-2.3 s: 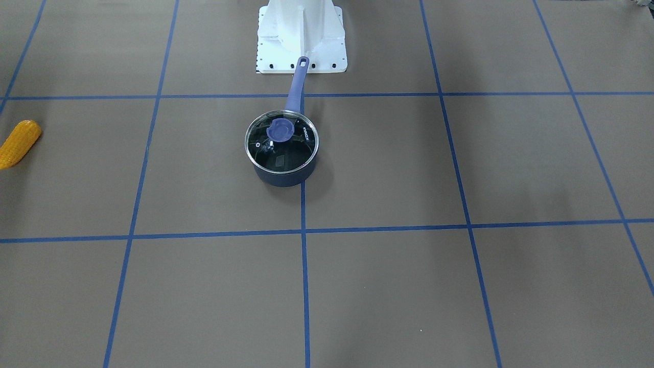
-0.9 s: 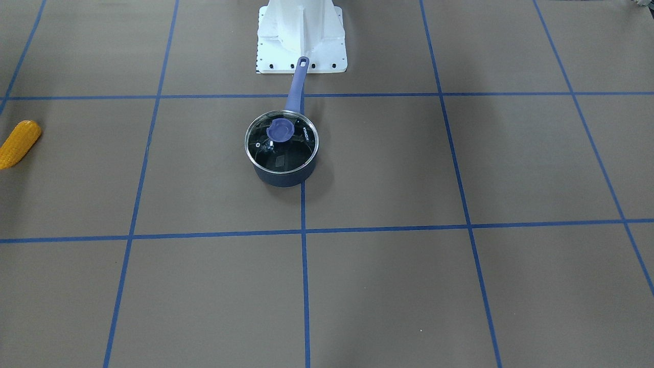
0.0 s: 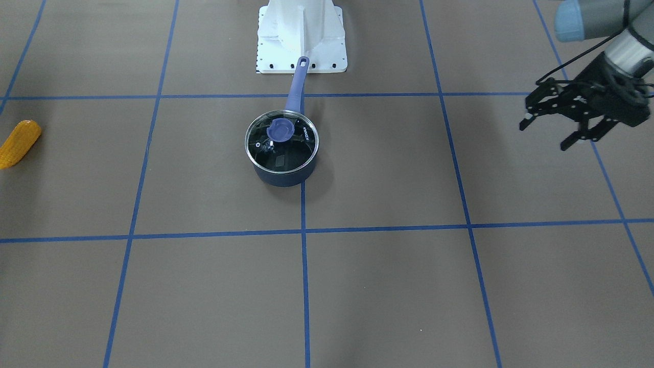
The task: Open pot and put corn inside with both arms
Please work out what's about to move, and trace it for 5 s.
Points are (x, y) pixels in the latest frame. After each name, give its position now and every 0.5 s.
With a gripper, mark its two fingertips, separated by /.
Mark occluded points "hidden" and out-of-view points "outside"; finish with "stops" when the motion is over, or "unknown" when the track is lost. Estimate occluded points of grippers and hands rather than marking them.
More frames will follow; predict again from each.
robot's left gripper: (563, 148)/(524, 130) (448, 150)/(409, 140) (370, 130)/(330, 127) (312, 126)/(273, 122) (303, 129)/(264, 124) (303, 133)/(265, 127) (300, 136)/(266, 129) (298, 136)/(267, 129) stops

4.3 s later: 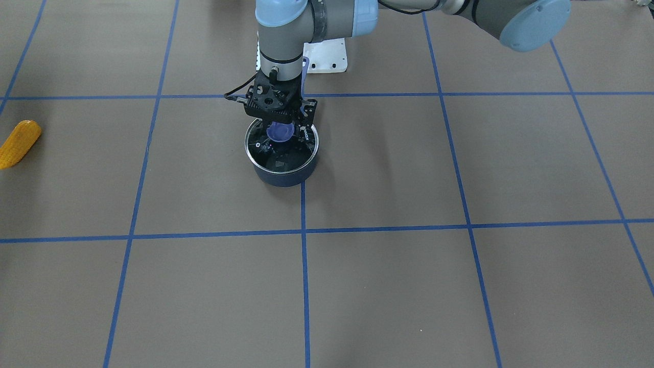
glass lid with blue knob: (282, 140) (283, 138) (284, 136) (288, 134) (371, 136) (444, 138) (468, 137) (492, 136) (505, 135) stops
robot's left gripper: (297, 136)/(267, 129) (295, 139)/(269, 133) (292, 138)/(267, 131) (301, 131)/(275, 122) (377, 138)/(353, 127) (466, 136)/(443, 123) (510, 136)/(490, 122) (521, 134)/(503, 119) (548, 141)/(518, 122) (637, 148)/(594, 136) outside

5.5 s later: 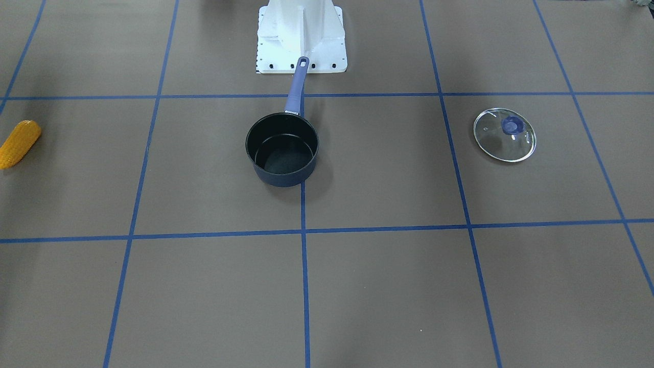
yellow corn cob: (18, 144) (18, 144) (19, 144) (19, 144) (19, 144) (68, 159) (158, 160) (240, 156) (277, 147) (281, 149) (285, 151)
robot's right gripper: outside outside (14, 157)/outside (18, 161)/outside (24, 165)/(9, 166) (72, 180)/(57, 182) (158, 192)/(144, 195) (258, 176)/(244, 179) (288, 162)/(275, 165) (296, 160)/(269, 164) (275, 164)/(235, 168)

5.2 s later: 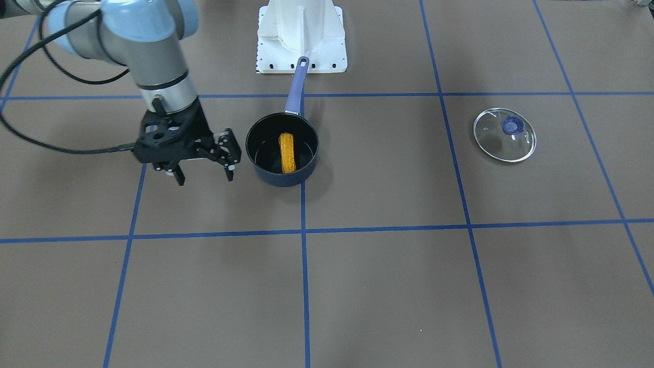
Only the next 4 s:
robot's right gripper: (231, 180)/(186, 184) (102, 203)/(48, 213) outside outside outside stops

